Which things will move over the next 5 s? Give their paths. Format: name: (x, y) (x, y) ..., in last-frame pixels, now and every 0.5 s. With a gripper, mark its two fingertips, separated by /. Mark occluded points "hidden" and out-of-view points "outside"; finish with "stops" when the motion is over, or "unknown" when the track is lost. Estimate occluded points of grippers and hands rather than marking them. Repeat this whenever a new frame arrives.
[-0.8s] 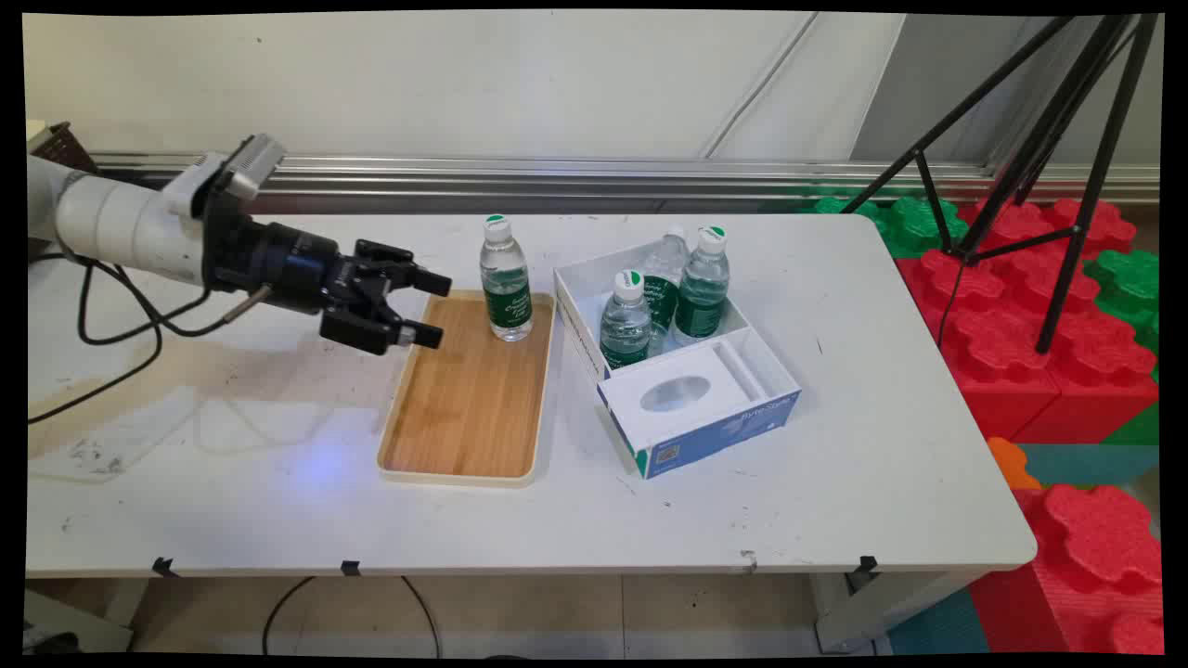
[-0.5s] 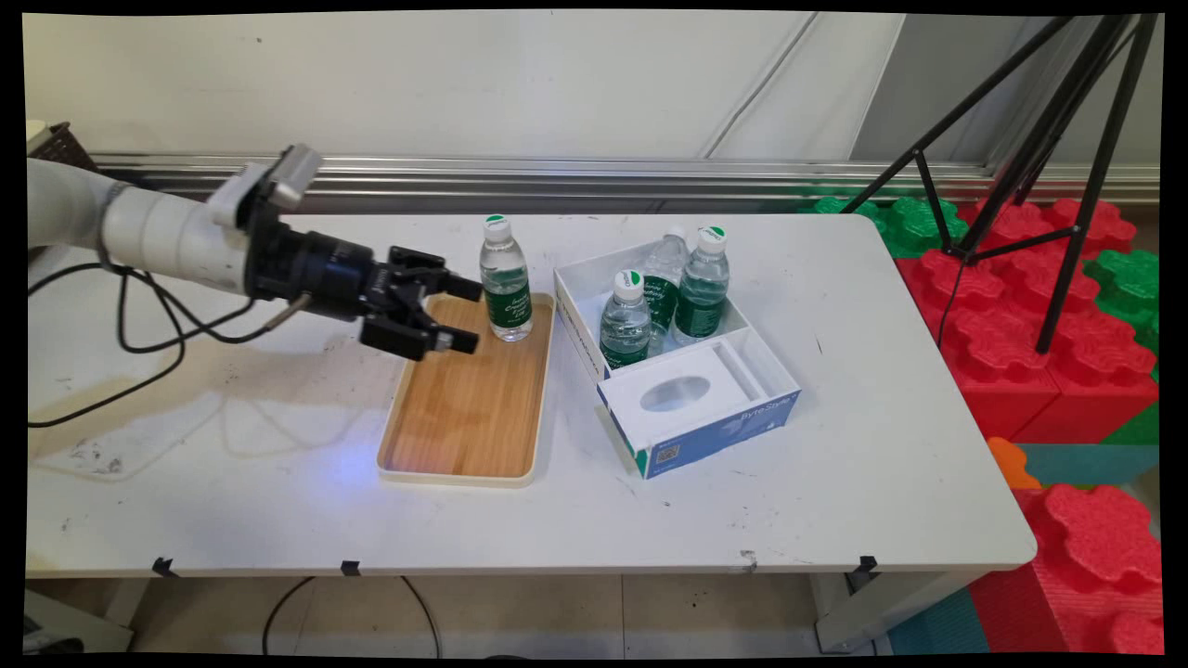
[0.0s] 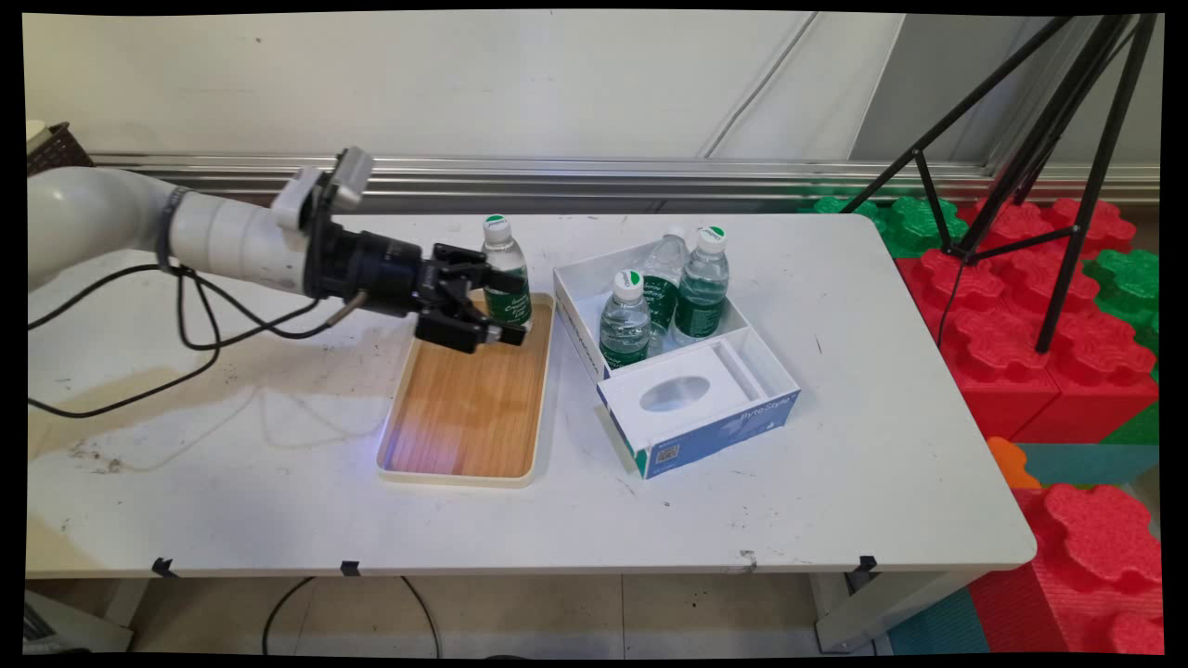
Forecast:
water bottle with green label: (626, 334) (626, 334) (626, 334) (626, 334) (626, 334) (626, 334) (626, 331) (627, 326) (623, 320) (617, 290) (611, 255)
black two-finger gripper: (525, 286)/(523, 338) (552, 288)/(556, 339) (576, 286)/(586, 336) (592, 283)/(604, 331) (601, 286)/(614, 332) (609, 292)/(622, 338) (617, 296)/(633, 338) (627, 301)/(641, 332) (623, 296)/(636, 324) (618, 266)/(630, 294) (615, 231)/(623, 260)

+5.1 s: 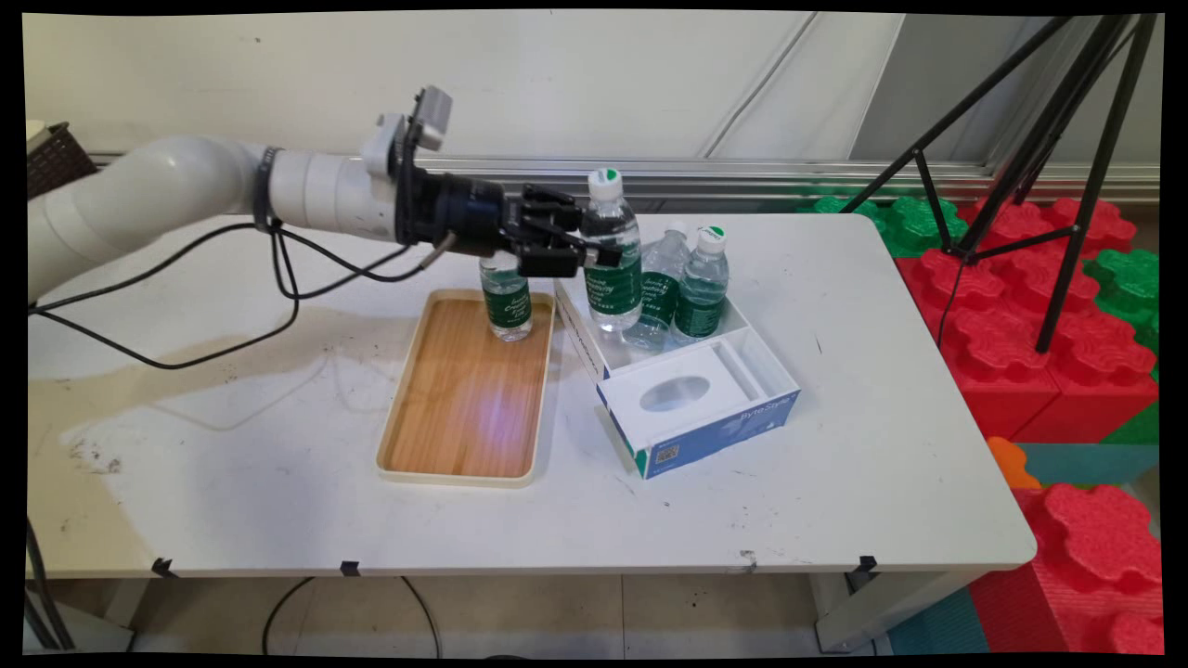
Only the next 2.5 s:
water bottle with green label: (611, 250) (565, 269) (531, 293) (513, 324) (496, 355) (486, 371)
black two-finger gripper: (614, 226)/(622, 256) (568, 244)/(573, 276) (533, 266)/(537, 300) (516, 297)/(518, 331) (499, 327)/(500, 362) (490, 343)/(490, 379)

